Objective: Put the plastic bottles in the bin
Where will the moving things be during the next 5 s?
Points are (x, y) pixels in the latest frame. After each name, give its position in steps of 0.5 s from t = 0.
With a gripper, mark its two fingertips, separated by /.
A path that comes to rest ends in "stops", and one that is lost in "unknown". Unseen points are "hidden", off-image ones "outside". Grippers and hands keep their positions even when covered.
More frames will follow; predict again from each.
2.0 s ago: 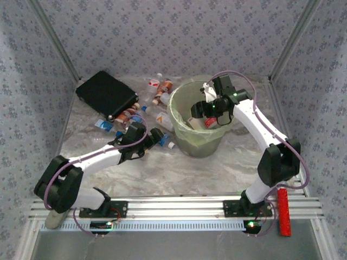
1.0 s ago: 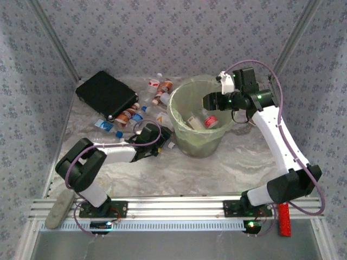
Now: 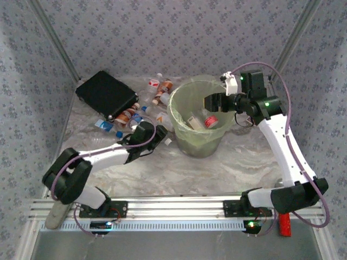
blue-label bottle with white cap: (156, 134) (157, 127) (159, 120) (160, 114) (160, 112) (160, 105) (184, 86) (200, 91) (199, 112) (199, 119) (197, 122)
robot's left gripper: (159, 139)/(165, 131) (148, 126)/(156, 123) (160, 124)/(165, 124) (161, 122)/(166, 122) (161, 118)/(167, 118) (159, 117)/(168, 117) (146, 127)/(158, 125) (126, 140)/(139, 130) (125, 141)/(136, 129) (122, 142)/(133, 130) (116, 148)/(125, 132)
robot's right gripper: (204, 102)/(216, 101) (182, 98)/(194, 93) (156, 101)/(165, 97) (153, 102)/(162, 98) (151, 105)/(160, 101) (151, 100)/(158, 97) (176, 74)/(183, 72) (205, 77)/(213, 76) (194, 104)/(202, 103) (194, 117)/(204, 116) (194, 110)/(209, 108)

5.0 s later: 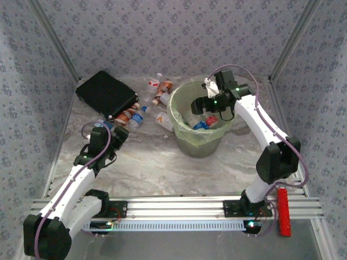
clear unlabeled bottle with white cap: hidden hidden (106, 141) (106, 141) hidden hidden hidden hidden (71, 147) (76, 145) (79, 143)
robot's left gripper: (116, 147)/(125, 132) (113, 152)/(121, 135) (110, 152)/(116, 136) (111, 149)/(115, 136) (109, 145)/(112, 136) (110, 133)/(115, 125) (70, 140)/(85, 123) (63, 146)/(79, 134) (72, 149)/(86, 137) (79, 155)/(91, 141) (81, 151)/(89, 143)
robot's right gripper: (194, 110)/(208, 108) (201, 103)/(218, 100) (206, 103)/(223, 100) (209, 102)/(225, 100) (206, 100)/(221, 97) (203, 97)/(217, 94) (202, 97)/(217, 94) (201, 97)/(216, 95) (203, 96)/(217, 94) stops

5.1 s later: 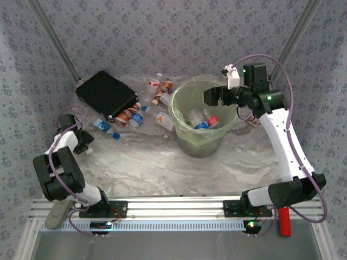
clear unlabeled bottle with white cap: (79, 142) (111, 131) (143, 119) (162, 108) (172, 97) (182, 85) (199, 87) (209, 99) (212, 113) (213, 118) (212, 117)
robot's left gripper: (82, 148)/(89, 141) (100, 130)/(108, 125) (145, 118)/(151, 118) (160, 114)/(165, 114) (160, 110)/(166, 111) (152, 110)/(165, 111) (123, 135)/(137, 125) (114, 142)/(127, 130) (114, 144)/(127, 132) (113, 146)/(126, 133) (107, 147)/(119, 132)
robot's right gripper: (204, 96)/(220, 93) (198, 96)/(211, 93) (162, 97)/(173, 92) (155, 96)/(165, 91) (152, 98)/(161, 94) (160, 86)/(168, 83) (201, 72)/(211, 70) (206, 100)/(215, 98) (207, 112)/(217, 109) (205, 116)/(217, 112) (201, 106)/(216, 102)

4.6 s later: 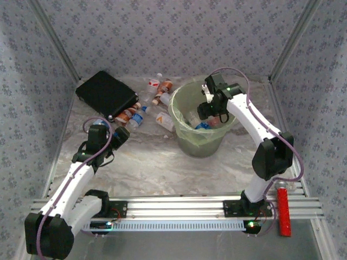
light-blue-label bottle with blue cap: (105, 127) (105, 127) (105, 127) (105, 128) (103, 128) (102, 129) (102, 129) (101, 129) (118, 122) (138, 113) (158, 104)
robot's left gripper: (113, 146)/(125, 133) (105, 147)/(116, 132) (105, 147)/(115, 131) (107, 146)/(116, 130) (107, 143)/(113, 133) (99, 140)/(108, 128) (101, 143)/(114, 130) (103, 139)/(112, 131) (107, 127)/(114, 121) (148, 114)/(156, 114) (161, 108)/(168, 109)
robot's right gripper: (203, 115)/(216, 111) (201, 105)/(216, 101) (210, 98)/(223, 97) (207, 106)/(218, 103) (207, 110)/(218, 106) (203, 101)/(215, 98) (203, 104)/(216, 101) (203, 106)/(217, 102) (195, 101)/(208, 97) (159, 91)/(170, 88) (154, 90)/(163, 89)

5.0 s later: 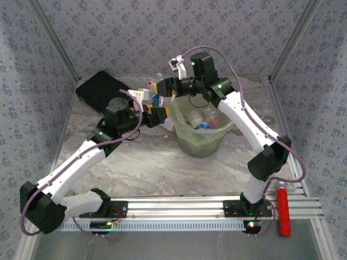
light-blue-label bottle with blue cap: (158, 104) (177, 108) (195, 111) (213, 115) (213, 116) (216, 120) (219, 119) stops
blue-label water bottle with blue cap: hidden hidden hidden (136, 119) (136, 119) (136, 119) (136, 119) (136, 119) (135, 119) (132, 112) (142, 106)
robot's left gripper: (161, 108)/(168, 109) (150, 109)/(165, 109) (127, 123)/(144, 118) (123, 126)/(140, 120) (123, 127)/(140, 121) (121, 129)/(139, 124) (126, 120)/(142, 122) (129, 120)/(142, 124) (131, 123)/(139, 126) (123, 121)/(133, 122) (143, 112)/(151, 113)
robot's right gripper: (154, 89)/(163, 89) (162, 78)/(169, 77) (198, 78)/(207, 77) (207, 104)/(217, 102) (205, 113)/(218, 111) (202, 107)/(219, 103) (208, 102)/(226, 99) (214, 103)/(231, 101) (214, 103)/(231, 101) (204, 101)/(220, 97) (166, 91)/(179, 86)

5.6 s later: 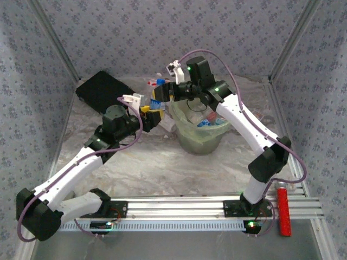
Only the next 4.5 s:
blue-label water bottle with blue cap: (157, 99) (157, 93) (172, 84) (194, 81) (193, 94) (191, 107) (189, 112) stops
robot's left gripper: (154, 108)/(161, 111) (151, 108)/(164, 112) (136, 113)/(153, 115) (118, 134)/(136, 130) (117, 137)/(135, 133) (118, 137)/(136, 133) (119, 127)/(138, 126) (120, 117)/(138, 120) (120, 115)/(134, 121) (119, 116)/(131, 121)
robot's right gripper: (153, 94)/(163, 93) (154, 94)/(161, 93) (167, 75)/(174, 74) (202, 75)/(211, 75) (195, 94)/(203, 95) (186, 108)/(193, 109) (185, 108)/(196, 110) (200, 101)/(213, 102) (208, 99)/(221, 100) (209, 98)/(222, 99)

